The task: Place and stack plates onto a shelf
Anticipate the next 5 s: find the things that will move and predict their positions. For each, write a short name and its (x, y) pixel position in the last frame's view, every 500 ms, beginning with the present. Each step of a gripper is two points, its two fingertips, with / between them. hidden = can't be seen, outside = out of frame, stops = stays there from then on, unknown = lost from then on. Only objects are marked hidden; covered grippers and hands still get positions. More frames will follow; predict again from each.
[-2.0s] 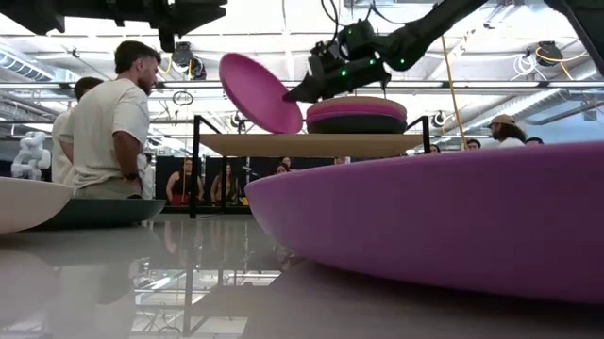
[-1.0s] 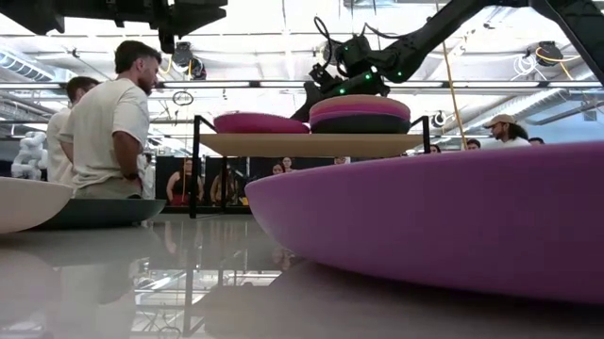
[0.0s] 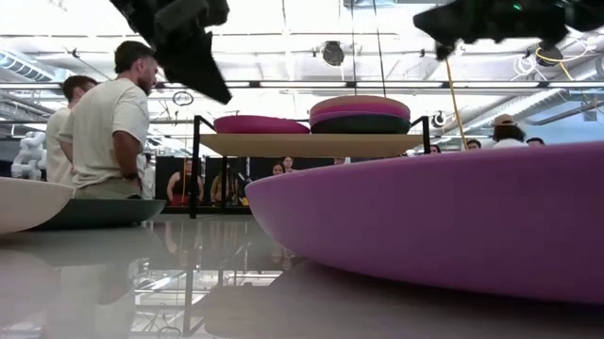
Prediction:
dark green plate: (91, 213) (91, 213) (91, 213) (91, 213) (91, 213) (93, 203) (96, 186) (174, 79) (256, 14) (271, 29) (267, 66)
robot's left gripper: (228, 102)/(230, 99) (189, 125)/(189, 121) (164, 130)/(164, 119) (143, 131)/(148, 117) (118, 176)/(124, 175) (113, 210)/(119, 219) (116, 199)/(116, 200) (182, 49)/(182, 49) outside (275, 21)/(275, 21) (268, 89)/(268, 89)
robot's right gripper: (412, 20)/(410, 22) (441, 35)/(435, 41) (441, 34)/(431, 45) (441, 26)/(431, 38) (439, 29)/(429, 40) (439, 30)/(429, 41) (439, 34)/(429, 45) stops

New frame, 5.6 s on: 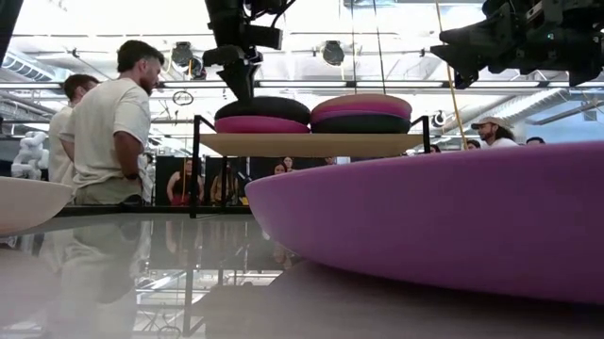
robot's left gripper: (251, 106)/(248, 108) (248, 85)/(247, 86) (267, 22)/(273, 19) (272, 42)/(279, 37) (274, 25)/(281, 17) (273, 26)/(279, 19) (270, 37)/(275, 31) (262, 45)/(268, 39) (236, 33)/(240, 26) (219, 39)/(222, 29) (219, 40)/(222, 30)
robot's right gripper: (439, 38)/(429, 50) (439, 46)/(430, 58) (454, 49)/(440, 63) (442, 70)/(429, 81) (460, 112)/(443, 122) (449, 135)/(433, 141) (447, 154)/(429, 159) (421, 161)/(404, 168) (424, 168)/(407, 176) (433, 163)/(412, 173) (453, 159)/(421, 175)

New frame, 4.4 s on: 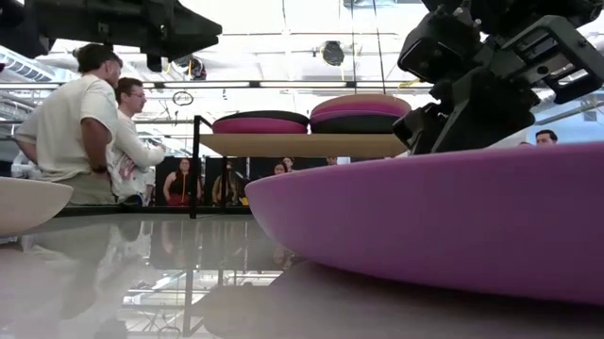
purple plate: (457, 220) (457, 220) (461, 220) (466, 169) (410, 69) (291, 35) (261, 90) (261, 117) stops
robot's left gripper: (219, 38)/(222, 29) (219, 40)/(222, 30) (219, 41)/(222, 30) (219, 42)/(222, 31) (218, 34)/(221, 23) outside outside outside (212, 38)/(213, 26) (228, 63)/(229, 51) (233, 60)/(232, 48)
robot's right gripper: (432, 164)/(412, 173) (452, 157)/(420, 173) (445, 208)/(415, 218) (417, 198)/(415, 199) (341, 74)/(340, 74) (306, 40)/(306, 40) (286, 95)/(286, 95) (287, 102)/(290, 106) (323, 40)/(322, 50) (398, 32)/(391, 45) (409, 53)/(401, 66)

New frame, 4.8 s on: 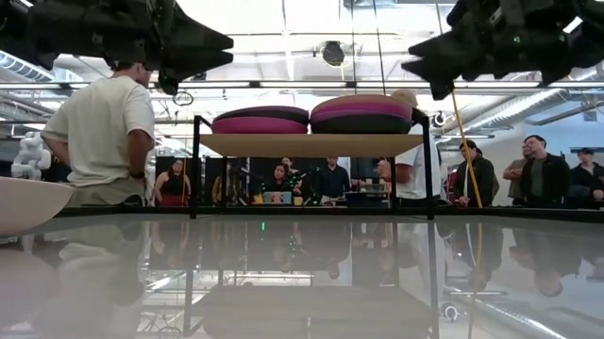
beige plate: (25, 204) (25, 204) (25, 204) (25, 204) (25, 204) (23, 204) (21, 204) (66, 170) (174, 41) (234, 75) (268, 101)
robot's left gripper: (233, 57)/(233, 44) (233, 72)/(233, 61) (209, 90)/(202, 80) (169, 133)/(154, 123) (153, 160)/(134, 149) (136, 171)/(113, 161) (37, 218)/(2, 210) (65, 210)/(64, 210) (216, 54)/(216, 54) (238, 60)/(238, 60) (235, 110)/(236, 109)

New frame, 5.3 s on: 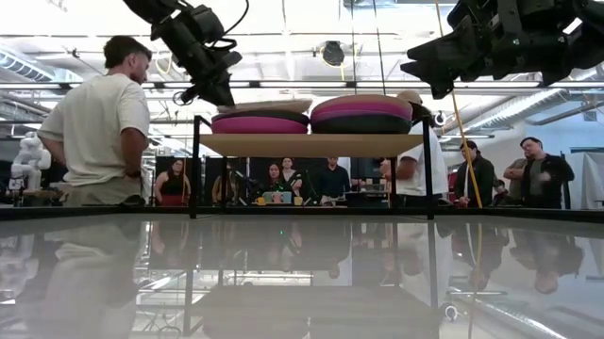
robot's left gripper: (234, 111)/(236, 110) (231, 111)/(239, 106) (226, 62)/(232, 55) outside (201, 1)/(201, 0) (182, 32)/(182, 32) (175, 66)/(175, 66) (174, 86)/(174, 86) (173, 94)/(173, 94) stops
robot's right gripper: (408, 54)/(401, 66) (409, 54)/(401, 66) (411, 58)/(403, 69) (438, 47)/(431, 58) (458, 41)/(453, 50) (462, 52)/(459, 57) (458, 72)/(458, 72) (452, 104)/(452, 104) stops

